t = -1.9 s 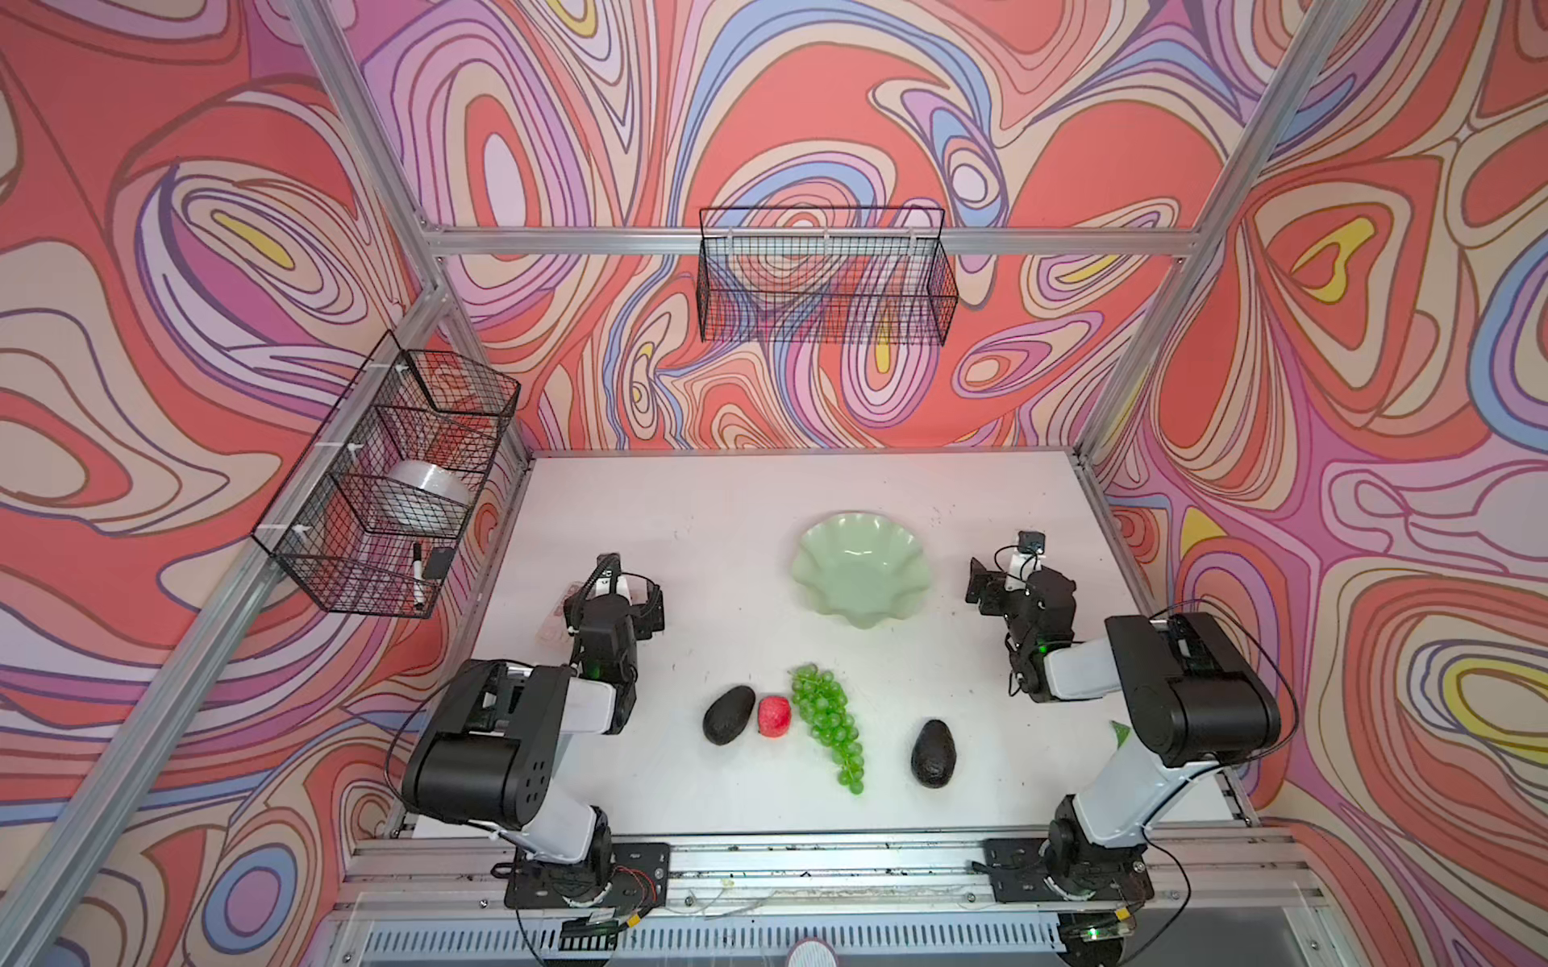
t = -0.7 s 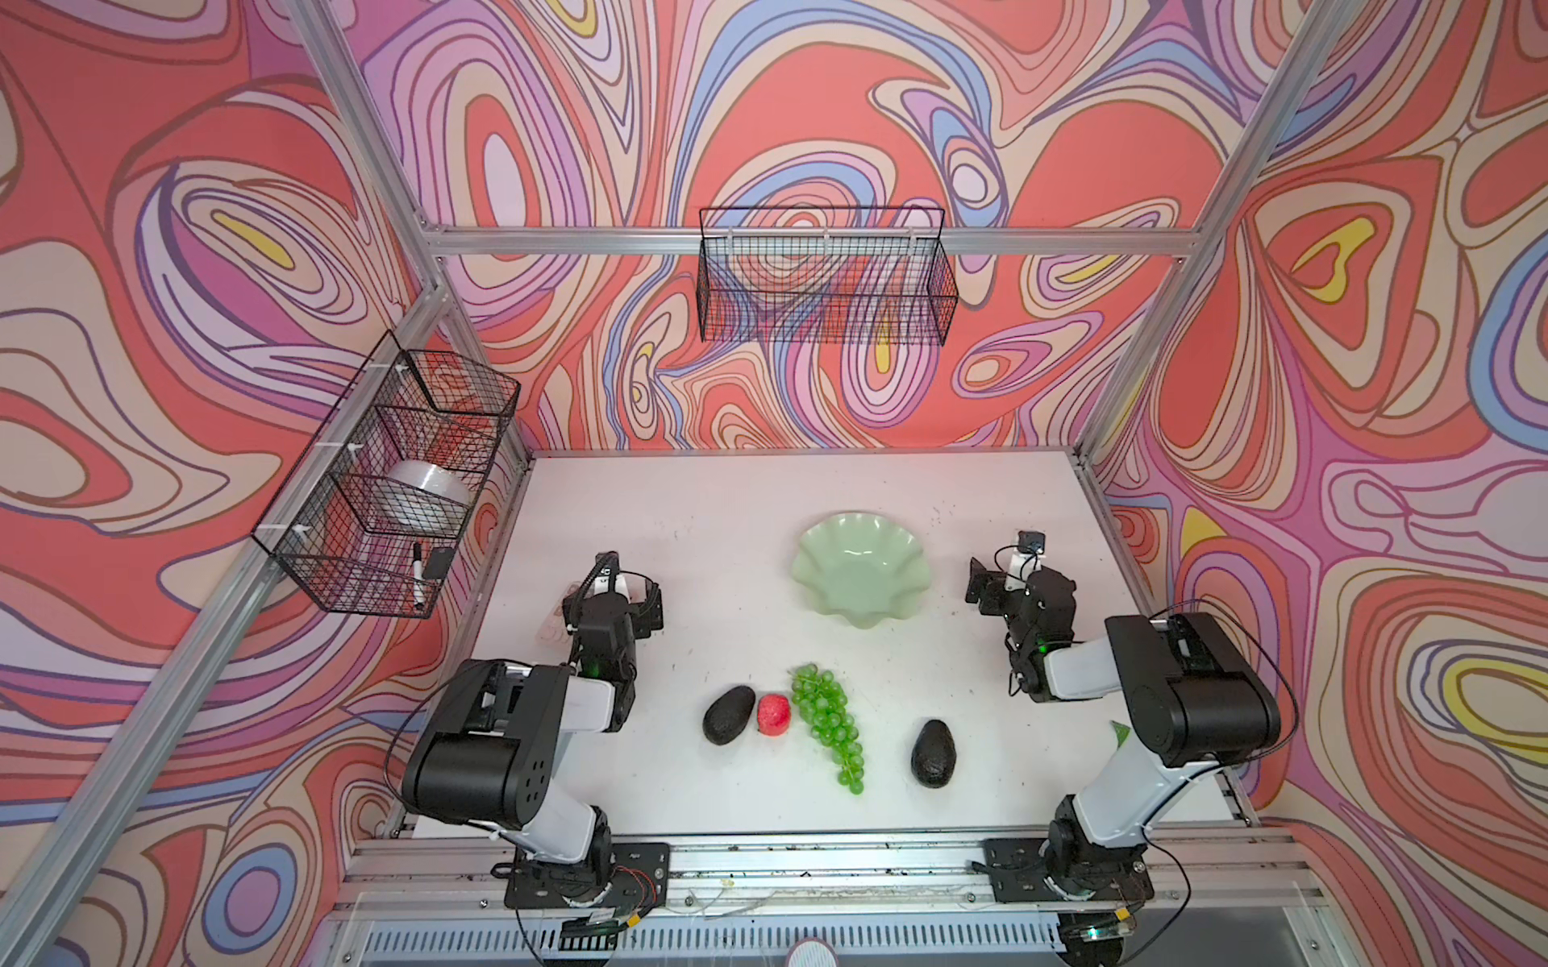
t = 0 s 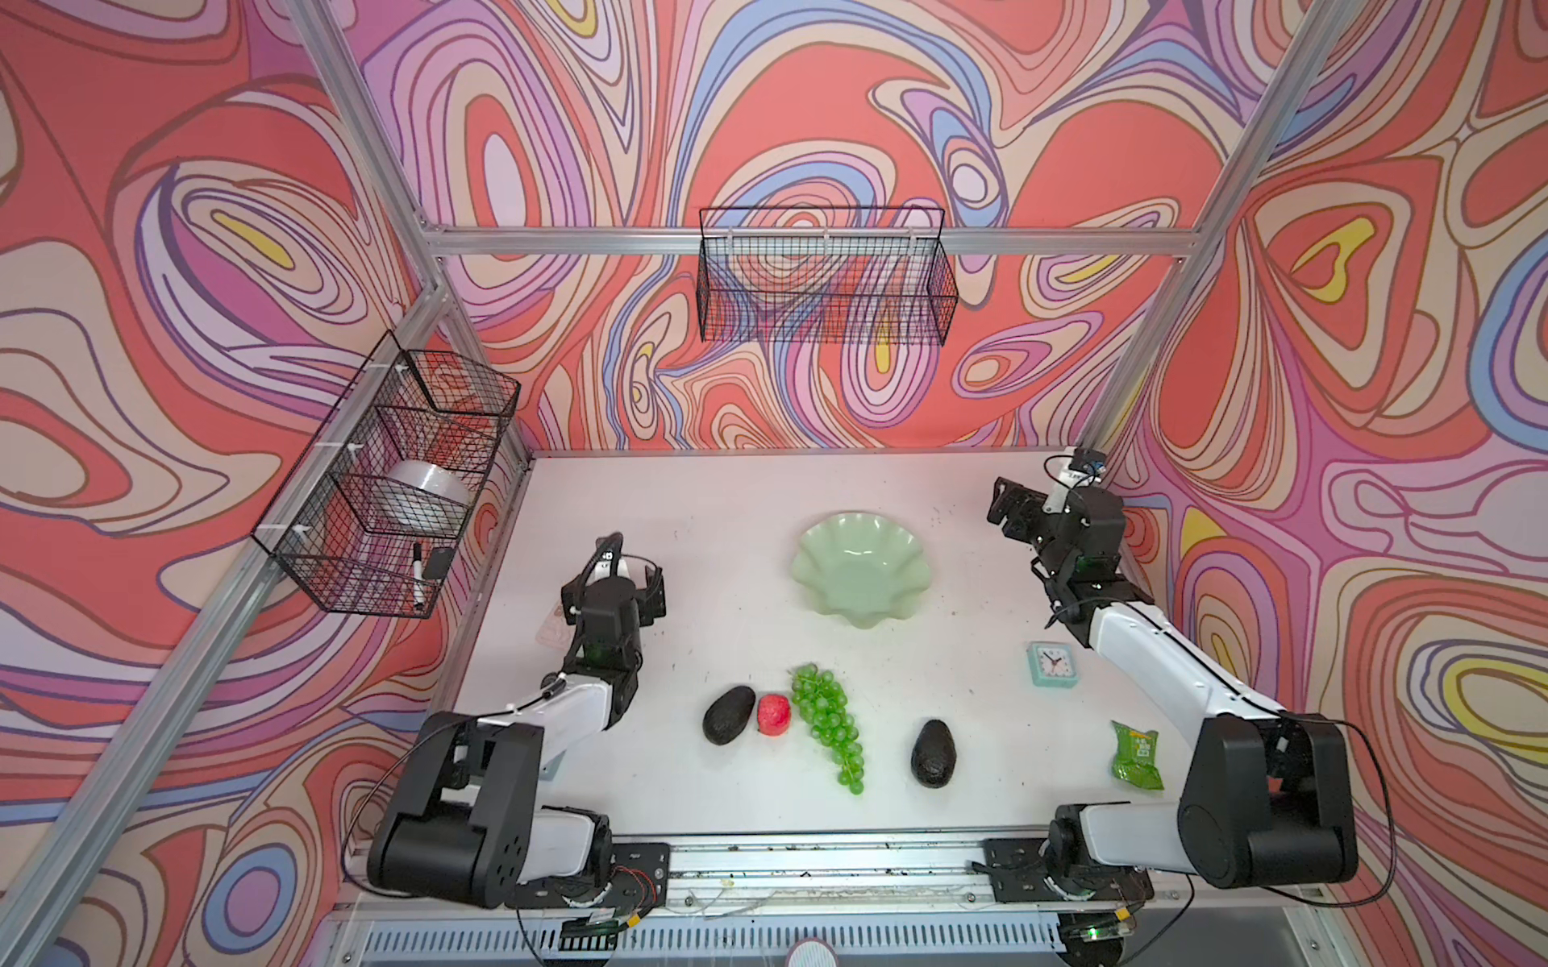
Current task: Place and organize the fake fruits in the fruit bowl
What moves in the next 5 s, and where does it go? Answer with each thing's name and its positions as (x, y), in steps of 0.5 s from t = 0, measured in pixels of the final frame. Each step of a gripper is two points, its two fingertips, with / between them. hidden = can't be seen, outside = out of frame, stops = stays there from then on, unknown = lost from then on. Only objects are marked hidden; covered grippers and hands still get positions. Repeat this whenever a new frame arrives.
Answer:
dark avocado: (934, 752) (934, 752) (929, 769) (929, 779) (919, 759) (883, 580) (861, 568) (850, 569) stops
robot's left gripper: (583, 572)/(645, 566) (590, 547)/(649, 526) (594, 563)/(652, 541) (594, 569)/(653, 547) (593, 572)/(652, 550) (596, 590)/(653, 567) (595, 606)/(651, 584) (594, 610)/(650, 588) (605, 614)/(657, 596) (647, 651)/(698, 643) (689, 698)/(738, 707)
robot's right gripper: (996, 482)/(1049, 498) (913, 608)/(965, 617) (888, 734)/(946, 743) (907, 757)/(950, 768) (900, 728)/(933, 737) (867, 558)/(896, 565) (838, 541)/(864, 544) (834, 552)/(859, 555) (831, 545)/(864, 551) (847, 507)/(894, 515) (873, 508)/(925, 517)

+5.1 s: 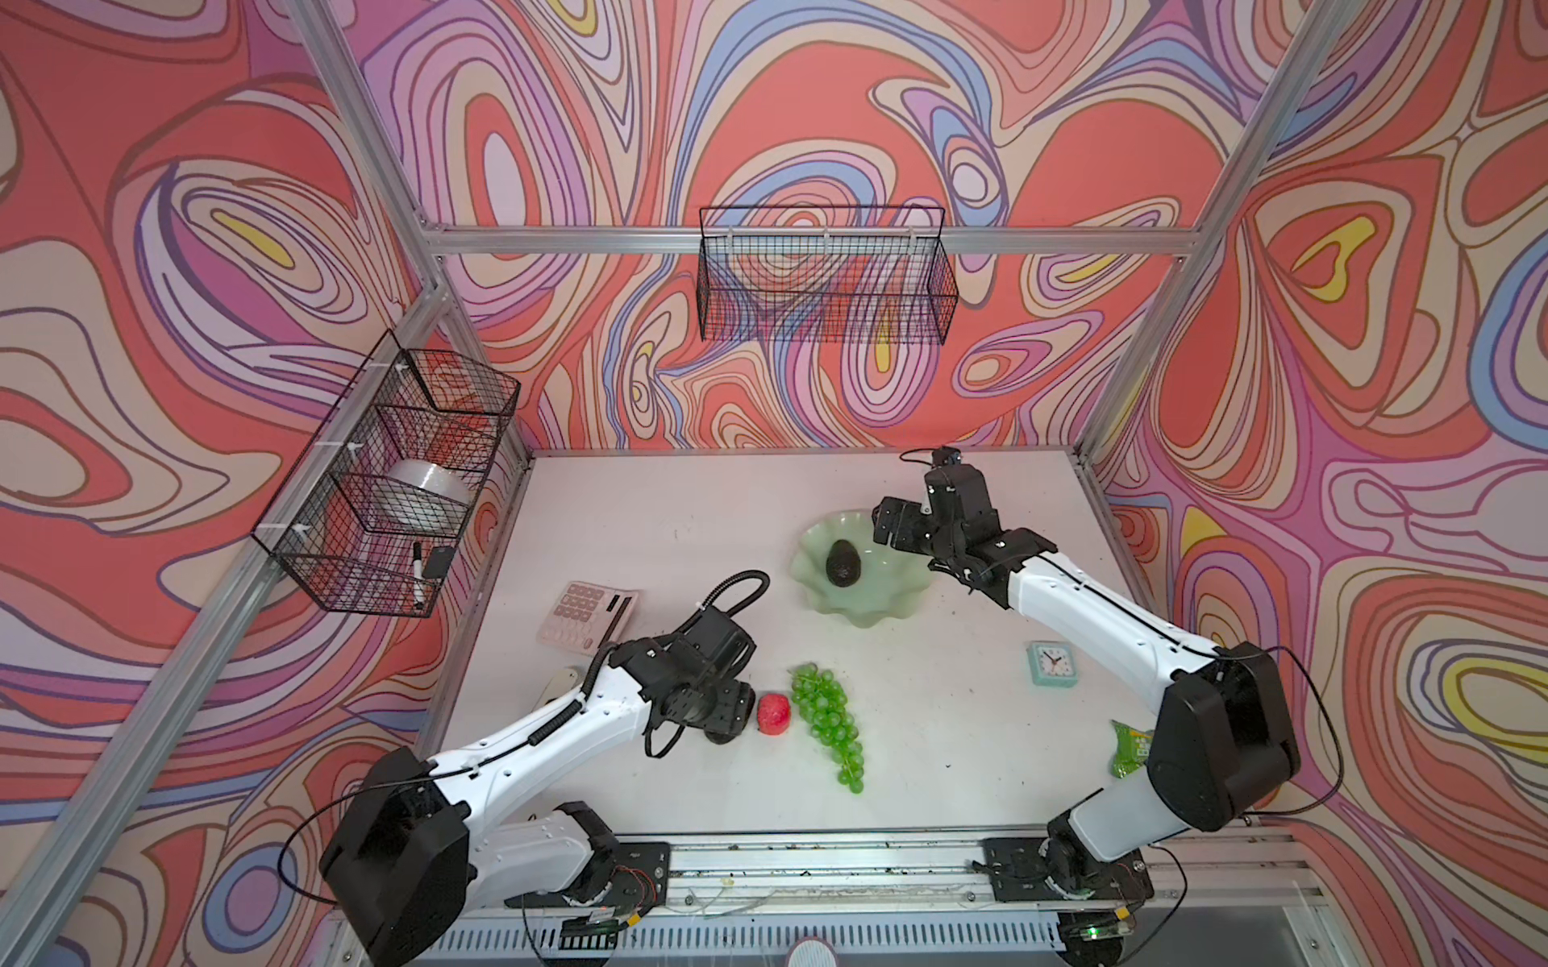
dark avocado: (728, 713) (728, 713) hidden (827, 561) (863, 568) (863, 578) stops
robot's left gripper: (688, 701)/(738, 712) (695, 721)/(735, 730) (712, 674)/(744, 679) (809, 561)/(839, 570) (853, 572)/(880, 582) (850, 584)/(877, 593) (847, 582)/(879, 593) (847, 565)/(883, 576) (711, 526)/(764, 526) (559, 607)/(620, 574) (559, 614)/(619, 580)
robot's right gripper: (874, 512)/(926, 521) (880, 506)/(933, 515) (882, 505)/(935, 514) (929, 515)/(987, 528) (944, 563)/(999, 582) (942, 564)/(996, 583) (940, 565)/(994, 584) (936, 568)/(989, 584) (822, 618)/(872, 610) (749, 695)/(793, 673) (749, 719)/(789, 699)

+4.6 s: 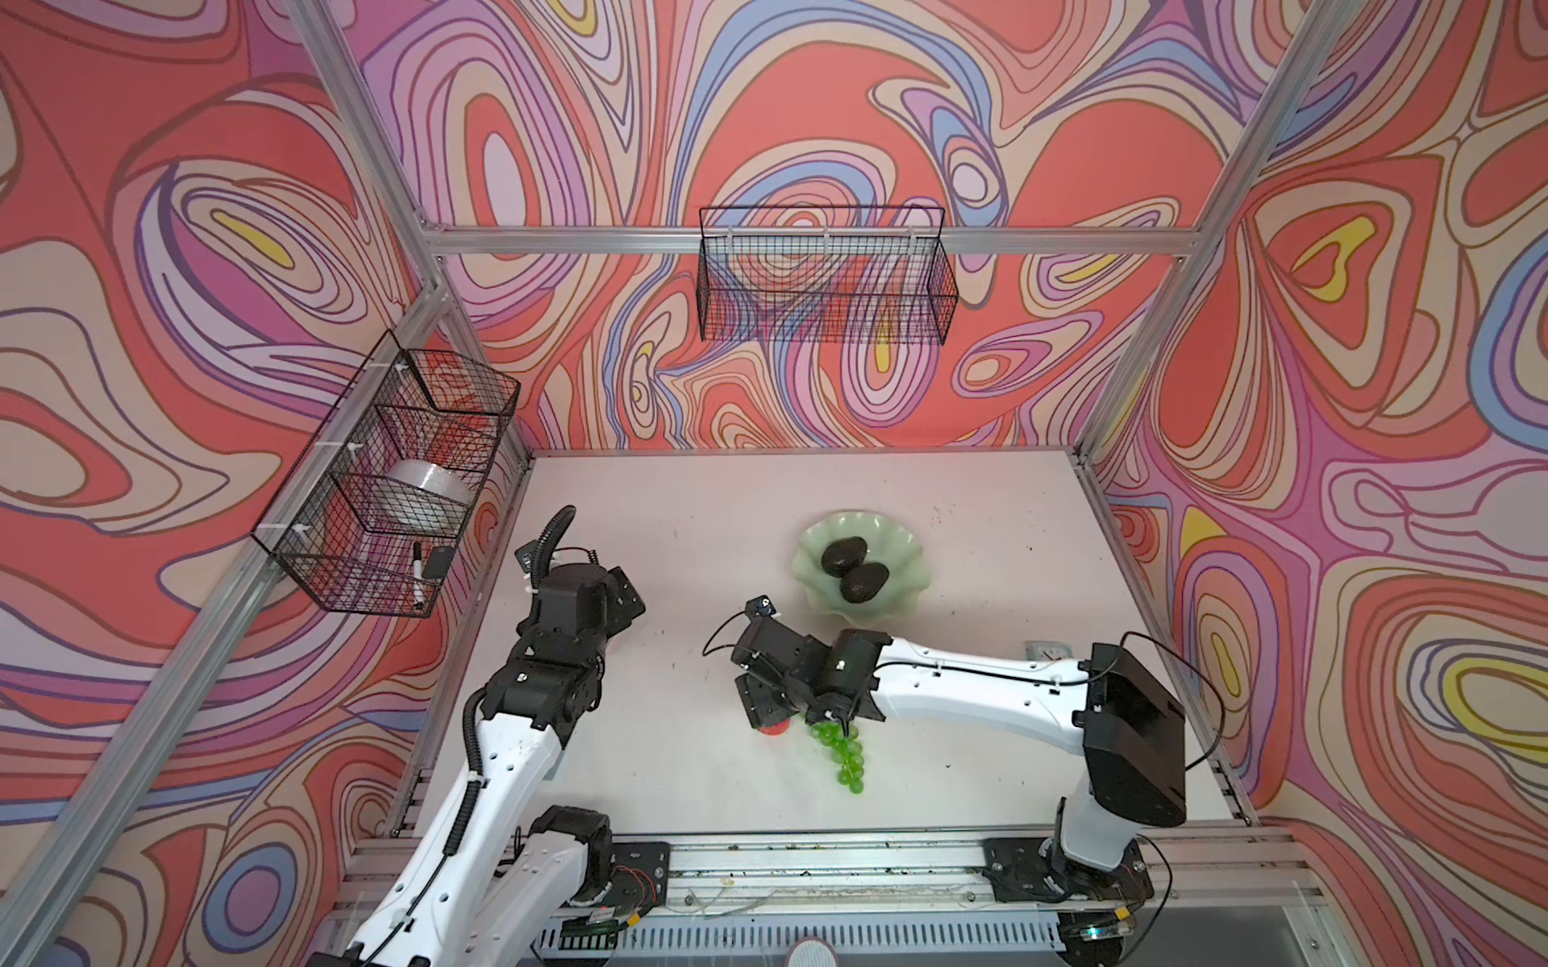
small red apple: (774, 713) (773, 717) (784, 692) (839, 561) hidden hidden hidden (880, 544) stops
robot's right gripper: (745, 696)/(788, 675) (748, 721)/(787, 702) (748, 716)/(773, 704) (835, 545)/(859, 546) (876, 533)/(898, 534) (871, 532)/(892, 532) (863, 535)/(896, 534) (859, 550)/(899, 546) (805, 705)/(851, 673) (793, 708)/(837, 682) (798, 703)/(826, 688)

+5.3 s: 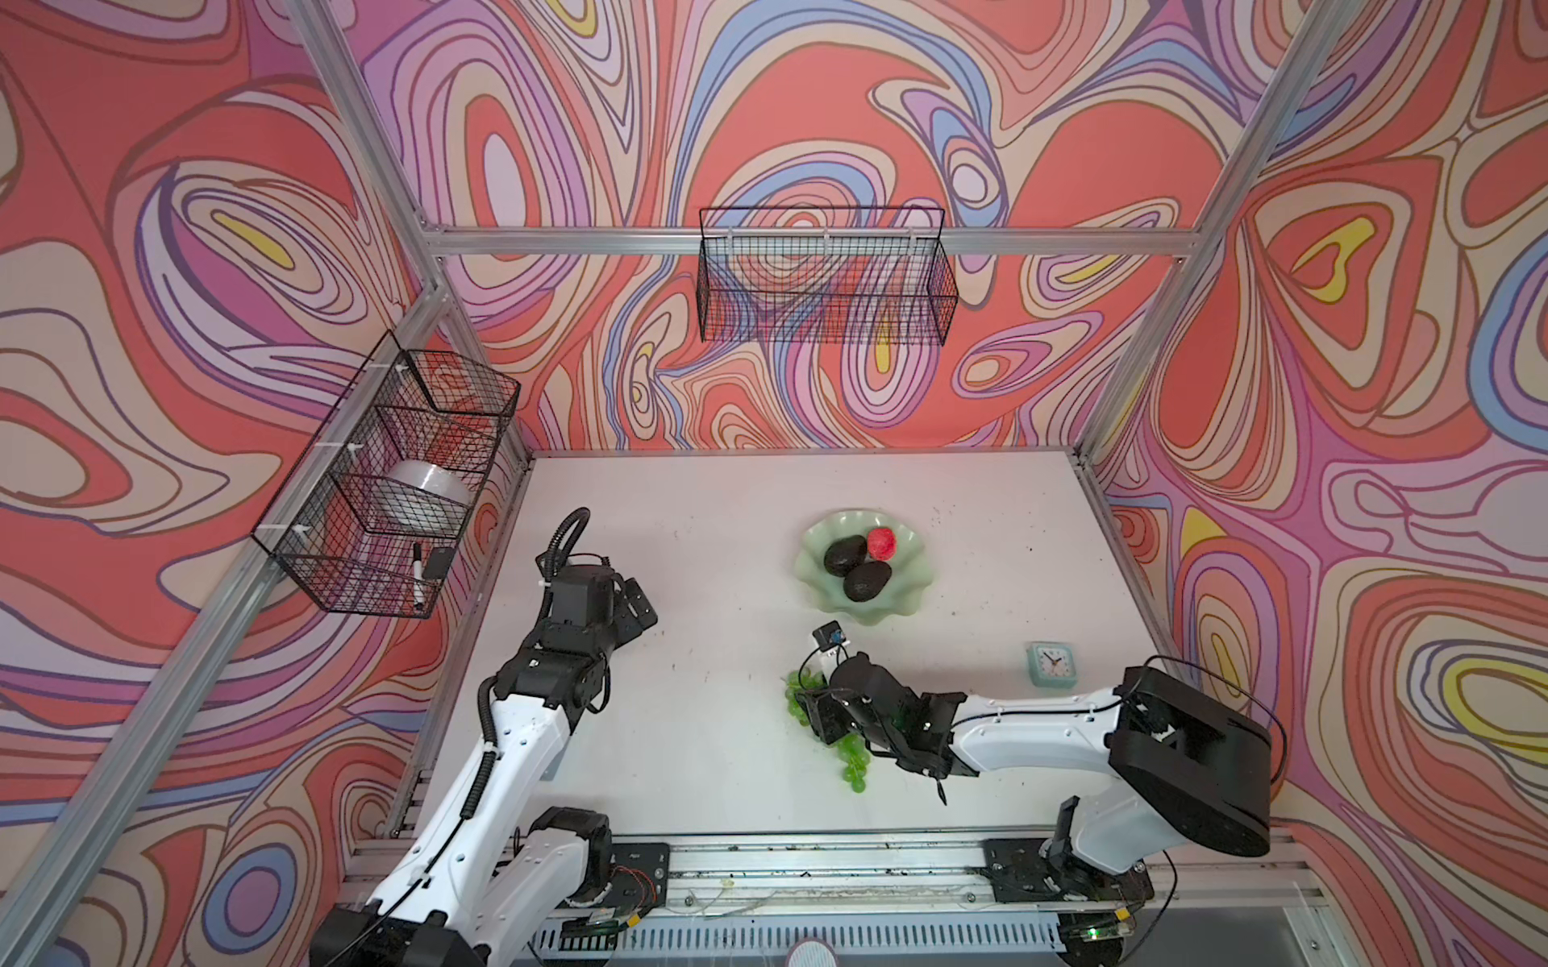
green grape bunch: (827, 725) (827, 728) (825, 728) (825, 724) (834, 657) (847, 609) (860, 576) (858, 566) (847, 575) stops
robot's right gripper: (795, 694)/(819, 681) (775, 674)/(813, 654) (787, 716)/(825, 692) (794, 709)/(814, 697) (805, 657)/(822, 650) (862, 555)/(880, 551) (859, 539)/(876, 533) (836, 549)/(853, 542) (819, 561)/(843, 550) (799, 560)/(842, 541) (919, 505)/(970, 505)

